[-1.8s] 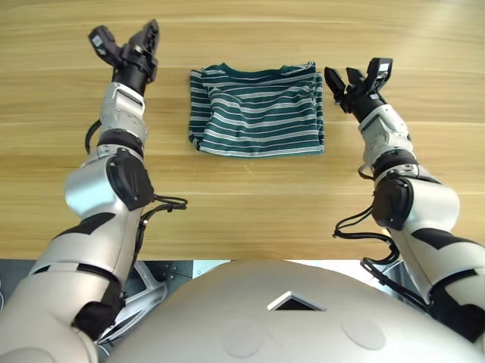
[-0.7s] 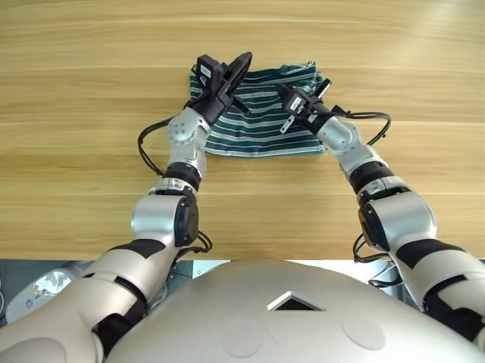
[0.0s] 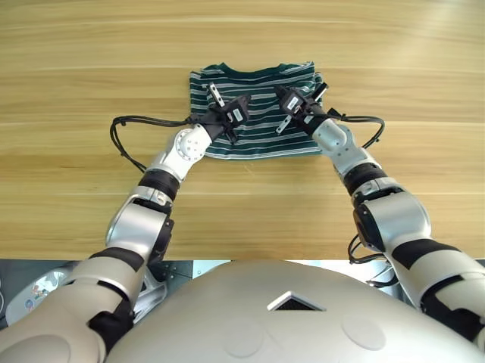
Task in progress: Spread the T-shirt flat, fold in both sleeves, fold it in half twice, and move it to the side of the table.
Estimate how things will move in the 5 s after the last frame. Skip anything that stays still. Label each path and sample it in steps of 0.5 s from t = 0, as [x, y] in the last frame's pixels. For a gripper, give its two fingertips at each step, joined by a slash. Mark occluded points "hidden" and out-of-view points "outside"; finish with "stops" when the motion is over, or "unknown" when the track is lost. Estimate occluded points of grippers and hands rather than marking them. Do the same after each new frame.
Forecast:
green striped T-shirt: [256, 113] [255, 111] [250, 169] [265, 177] [275, 138] [256, 128] [250, 129] [250, 129] [252, 128] [264, 159] [269, 181]
left gripper: [249, 95]/[251, 98] [235, 92]/[236, 94] [227, 91]/[229, 94] [219, 84]/[221, 87] [217, 79]/[220, 81] [217, 75]/[220, 78] [239, 126]/[240, 129] [242, 171]/[242, 174] [229, 171]/[229, 174] [224, 158]/[224, 160] [220, 145]/[220, 148]
right gripper: [274, 88]/[275, 86] [305, 85]/[308, 82] [278, 152]/[279, 149] [296, 136]/[298, 133] [327, 100]/[330, 98] [315, 93]/[317, 91] [326, 58]/[329, 57] [319, 46]/[322, 45] [288, 82]/[290, 79] [277, 151]/[278, 148] [264, 197]/[264, 194]

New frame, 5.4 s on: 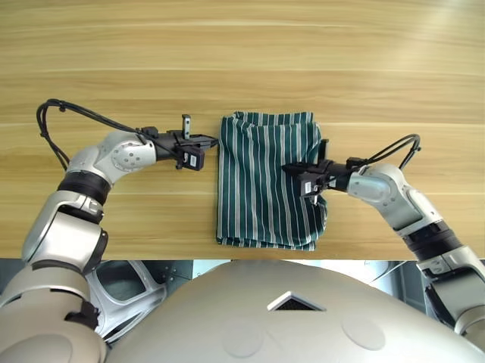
left gripper: [218, 140]/[218, 142] [200, 156]/[199, 175] [203, 178]/[197, 209] [219, 199]/[205, 237] [229, 208]/[213, 245] [234, 209]/[218, 245] [229, 212]/[218, 235] [223, 220]/[219, 229] [225, 223]/[223, 229] [226, 229]/[223, 236] [221, 197]/[218, 206]
right gripper: [281, 168]/[282, 166] [329, 162]/[338, 142] [338, 195]/[343, 161] [324, 239]/[321, 197] [322, 241]/[317, 200] [315, 247]/[310, 207] [307, 252]/[299, 212] [304, 251]/[296, 225] [301, 242]/[298, 232] [310, 242]/[307, 235] [320, 215]/[318, 208]

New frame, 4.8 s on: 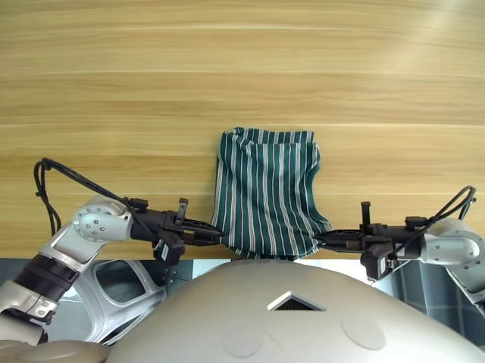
green striped T-shirt: [268, 194] [271, 160] [267, 146] [267, 141] [270, 141] [263, 129] stops
left gripper: [226, 234]/[222, 241] [214, 143]/[213, 154] [227, 113]/[226, 122] [244, 103]/[244, 109] [244, 98]/[255, 110] [209, 72]/[232, 86] [209, 85]/[226, 96] [217, 107]/[225, 114] [228, 123]/[229, 126] [239, 126]/[239, 129] [244, 131]/[244, 135]
right gripper: [317, 244]/[314, 237] [324, 171]/[324, 165] [319, 150]/[319, 144] [312, 146]/[313, 141] [314, 142]/[318, 132] [332, 128]/[351, 115] [306, 112]/[322, 103] [270, 97]/[276, 91] [243, 102]/[244, 98] [233, 121]/[234, 117] [231, 119]/[232, 116]

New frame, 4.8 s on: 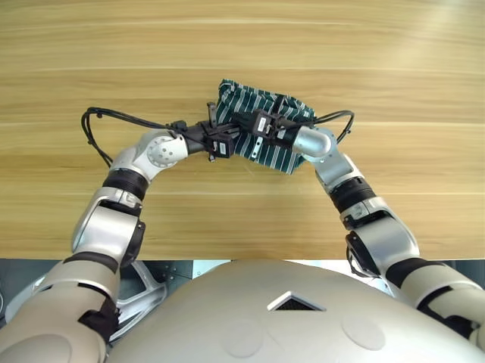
green striped T-shirt: [261, 126] [261, 127] [258, 123] [261, 119] [258, 127] [254, 135] [255, 131] [258, 129] [261, 125] [270, 129] [272, 131]
left gripper: [244, 127]/[244, 131] [244, 137]/[243, 141] [249, 128]/[247, 132] [248, 125]/[246, 129] [236, 136]/[235, 140] [224, 147]/[223, 151] [224, 141]/[223, 145] [225, 141]/[224, 144] [228, 140]/[227, 144] [231, 140]/[230, 144] [237, 121]/[237, 125]
right gripper: [231, 118]/[232, 115] [232, 122]/[233, 118] [262, 96]/[264, 93] [319, 89]/[322, 87] [292, 79]/[294, 76] [264, 68]/[267, 66] [212, 124]/[213, 121] [218, 121]/[219, 118] [229, 100]/[231, 97] [286, 89]/[289, 87] [288, 67]/[291, 65]

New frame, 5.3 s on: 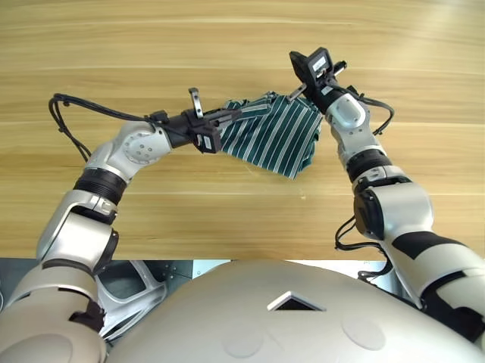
green striped T-shirt: [273, 132] [273, 132] [272, 133] [270, 134] [256, 130] [253, 130] [255, 132] [264, 138] [265, 135] [375, 126] [431, 135]
left gripper: [241, 110]/[241, 114] [241, 110]/[241, 114] [241, 113]/[241, 116] [244, 118]/[244, 122] [265, 138]/[264, 141] [233, 103]/[234, 106] [199, 75]/[201, 78] [184, 73]/[187, 76] [191, 80]/[192, 83] [186, 83]/[189, 86] [174, 87]/[176, 89]
right gripper: [289, 54]/[293, 51] [291, 97]/[293, 94] [287, 123]/[289, 120] [276, 125]/[277, 123] [265, 126]/[267, 123] [263, 128]/[265, 125] [287, 112]/[289, 109] [282, 94]/[284, 91] [252, 114]/[253, 111] [375, 104]/[378, 103] [448, 104]/[451, 103]

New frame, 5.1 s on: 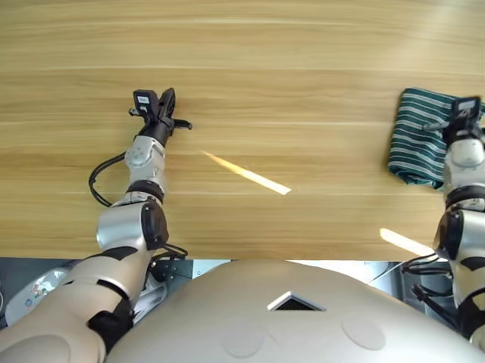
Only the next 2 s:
left gripper: [171, 88]/[174, 89] [159, 82]/[161, 83] [157, 83]/[160, 84] stops
right gripper: [458, 105]/[462, 104] [272, 57]/[274, 54] [299, 57]/[301, 55] [325, 57]/[328, 56] [341, 57]/[344, 57]

